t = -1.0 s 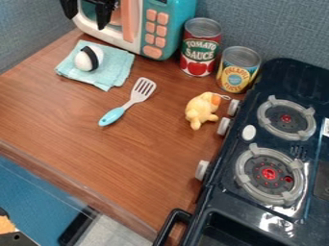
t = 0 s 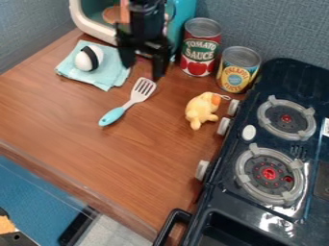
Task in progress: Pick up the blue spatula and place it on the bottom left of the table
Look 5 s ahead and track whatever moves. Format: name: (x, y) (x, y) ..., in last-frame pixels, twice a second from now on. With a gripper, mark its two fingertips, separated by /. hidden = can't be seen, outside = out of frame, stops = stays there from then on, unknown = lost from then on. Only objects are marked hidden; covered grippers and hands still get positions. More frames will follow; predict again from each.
blue-handled spatula: (129, 101) (129, 101) (128, 101) (128, 101) (122, 91) (102, 68) (53, 83) (29, 102) (32, 115) (32, 122) (32, 122)
black robot gripper: (127, 68)/(157, 81) (122, 82)/(147, 92) (117, 96)/(136, 104) (111, 110)/(126, 116) (104, 105)/(119, 109) (87, 84)/(105, 87) (44, 105)/(66, 104) (25, 127)/(45, 122) (33, 138)/(51, 132) (30, 132)/(55, 124) (19, 111)/(60, 99)

